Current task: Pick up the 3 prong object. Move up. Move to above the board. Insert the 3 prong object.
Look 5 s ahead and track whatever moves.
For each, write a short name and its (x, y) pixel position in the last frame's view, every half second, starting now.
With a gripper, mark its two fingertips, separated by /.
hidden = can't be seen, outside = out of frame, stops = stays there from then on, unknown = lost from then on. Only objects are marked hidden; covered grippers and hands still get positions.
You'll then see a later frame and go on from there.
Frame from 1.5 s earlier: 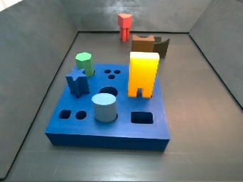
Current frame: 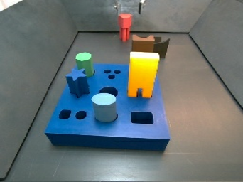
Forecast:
red three-prong peg: (125, 27) (125, 27) (126, 26) (128, 25) (129, 23) (129, 12) (134, 6) (138, 1) hidden hidden hidden
gripper: (139, 15)/(120, 16) (136, 24)/(120, 27) (131, 28)/(124, 29) (133, 26)/(126, 28) (134, 25)/(126, 27) (135, 13)/(127, 15) outside outside outside outside outside

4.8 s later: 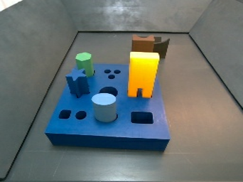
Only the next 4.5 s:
red three-prong peg: hidden hidden (114, 4) (113, 12) (113, 26) (110, 38) (108, 48) (108, 52) (108, 53) (110, 54)
gripper: outside outside outside (126, 8)/(107, 5) (123, 35)/(106, 34) (122, 47)/(106, 47) (116, 54)/(101, 55) (118, 57)/(103, 59) (117, 57)/(103, 60) (119, 56)/(106, 60)

